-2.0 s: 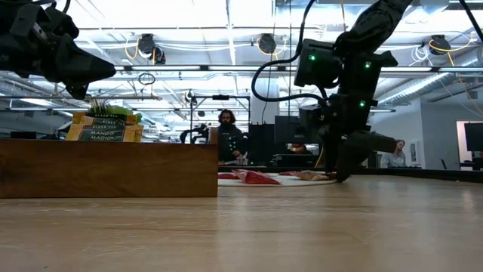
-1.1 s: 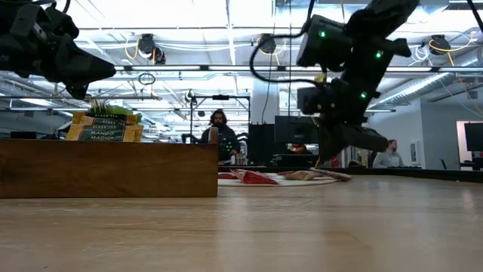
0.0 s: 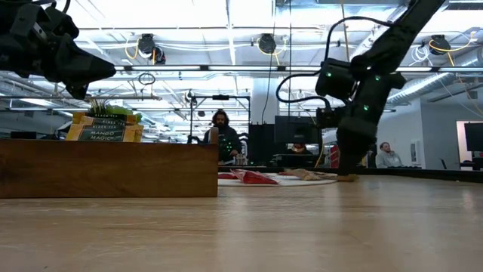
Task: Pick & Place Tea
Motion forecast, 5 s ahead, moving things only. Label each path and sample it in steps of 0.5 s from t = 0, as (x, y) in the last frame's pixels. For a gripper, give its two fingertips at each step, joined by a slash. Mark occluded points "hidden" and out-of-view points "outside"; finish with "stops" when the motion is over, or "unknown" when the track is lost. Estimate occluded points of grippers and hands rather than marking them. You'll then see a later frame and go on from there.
tan vanilla tea packet 1: (337, 178) (337, 176) (334, 151) (311, 97) (283, 71) (240, 63) (231, 67) (223, 71) (223, 71) (223, 72) (211, 68)
robot's left gripper: (117, 69)/(116, 66) (117, 69)/(116, 66) (117, 69)/(116, 66) (117, 69)/(116, 66) (118, 58)/(117, 54) (121, 41)/(119, 37) (153, 44)/(150, 32) (205, 60)/(211, 44) (217, 75)/(225, 59) (224, 68)/(228, 59) (217, 57)/(217, 57)
robot's right gripper: (339, 176)/(340, 176) (361, 192)/(360, 190) (348, 167)/(348, 167) (307, 86)/(307, 86) (274, 70)/(274, 70) (234, 73)/(234, 73) (222, 72)/(222, 72) (222, 77)/(222, 77) (222, 77)/(222, 77) (222, 78)/(222, 78) (219, 83)/(224, 83)

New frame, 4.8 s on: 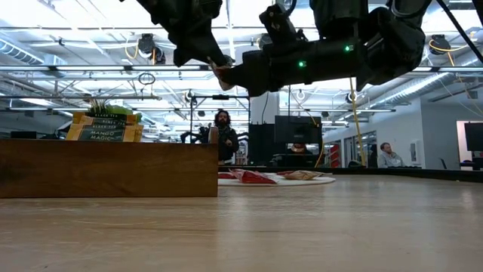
tan vanilla tea packet 1: (223, 72) (192, 62) (162, 73) (179, 127) (178, 135) (178, 144) (178, 145) (178, 147) (177, 147) (174, 147) (170, 147)
robot's left gripper: (227, 64)/(227, 63) (188, 51)/(188, 51) (169, 63)/(169, 63) (183, 115)/(182, 115) (184, 130)/(184, 130) (187, 131)/(182, 129) (193, 91)/(189, 88) (174, 118)/(174, 118) (172, 165)/(172, 165) (171, 187)/(171, 187) (167, 180)/(167, 180)
robot's right gripper: (221, 78)/(223, 78) (227, 90)/(234, 90) (252, 62)/(258, 65) (253, 68)/(258, 72) (253, 70)/(259, 73) (253, 70)/(259, 73) (259, 82)/(264, 84) (267, 81)/(271, 83) (269, 76)/(272, 78) stops

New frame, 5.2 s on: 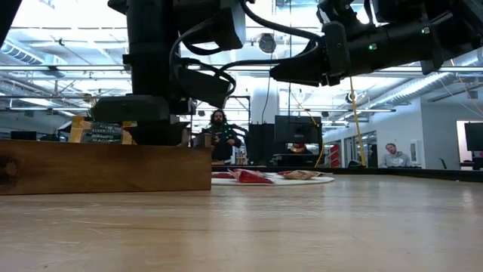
tan vanilla tea packet 1: (169, 147) (152, 147) stops
tan vanilla tea packet 2: (301, 175) (301, 175) (301, 175) (300, 175) (297, 175) (294, 175) (292, 175) (293, 175) (293, 173) (283, 158) (253, 110)
wooden tea box: (106, 168) (94, 169) stops
robot's left gripper: (163, 179)/(163, 179) (138, 185)/(137, 185) (145, 165)/(144, 165) (194, 80)/(193, 80) (196, 21)/(196, 20) (193, 53)/(191, 50) (190, 62)/(187, 59) (190, 63)/(187, 60) (189, 64)/(186, 61) (189, 64)/(187, 59) (209, 64)/(210, 53)
robot's right gripper: (269, 74)/(272, 76) (268, 72)/(271, 75) (268, 73)/(271, 76) (274, 95)/(277, 94) (303, 150)/(303, 142) (307, 178)/(305, 168) (302, 175)/(301, 166) (301, 174)/(301, 166) (303, 183)/(302, 178) (300, 171)/(300, 171) (255, 114)/(255, 114)

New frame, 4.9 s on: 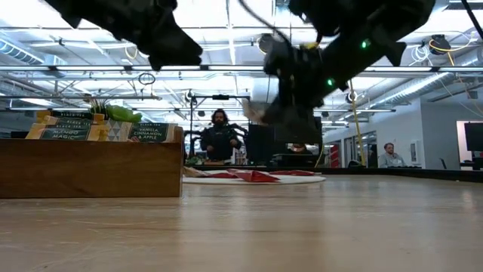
tan vanilla tea packet 2: (257, 113) (236, 98) (234, 92) (234, 90) (221, 88) (182, 76) (159, 84) (156, 109) (152, 134) (149, 142) (149, 143)
robot's left gripper: (204, 60)/(205, 51) (217, 87)/(223, 73) (233, 94)/(238, 78) (235, 81)/(236, 75) (226, 76)/(226, 76) (184, 67)/(184, 67) (140, 50)/(140, 49) (145, 87)/(145, 87) (152, 121)/(152, 121) (159, 115)/(156, 113) (161, 72)/(157, 71)
robot's right gripper: (262, 119)/(262, 119) (244, 110)/(244, 110) (241, 103)/(241, 103) (241, 104)/(241, 104) (240, 102)/(241, 100) (264, 99)/(271, 93) (283, 86)/(289, 82) (282, 79)/(288, 77) (282, 79)/(288, 77) (282, 80)/(288, 78) (280, 85)/(285, 82)

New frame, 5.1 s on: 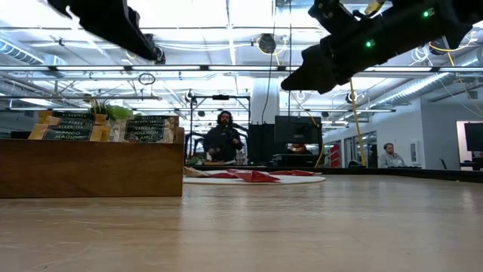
robot's left gripper: (160, 59)/(157, 57) (151, 97)/(154, 98) (138, 151)/(145, 150) (142, 154)/(151, 154) (179, 137)/(180, 137) (178, 149)/(178, 149) (158, 173)/(158, 173) (150, 178)/(150, 178) (149, 161)/(149, 161) (154, 175)/(154, 175) (140, 184)/(140, 184)
robot's right gripper: (282, 87)/(287, 84) (288, 107)/(293, 103) (279, 116)/(283, 113) stops

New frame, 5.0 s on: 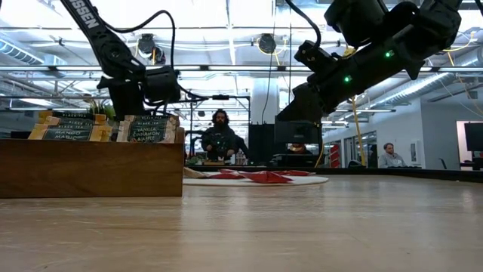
robot's left gripper: (140, 184)/(140, 184) (145, 158)/(145, 158) (154, 174)/(154, 174) (143, 185)/(144, 185) (128, 168)/(128, 168) (89, 156)/(97, 157) (84, 167)/(103, 158) (89, 180)/(110, 170) (85, 180)/(91, 178) (127, 143)/(127, 143) (183, 86)/(183, 86)
robot's right gripper: (278, 117)/(282, 115) (278, 117)/(282, 115) (278, 117)/(281, 115) (278, 117)/(282, 115) (278, 117)/(281, 115) (278, 117)/(282, 115) (276, 119)/(280, 116) (276, 118)/(279, 115) (276, 118)/(279, 115) (274, 116)/(278, 114) (234, 72)/(238, 76)

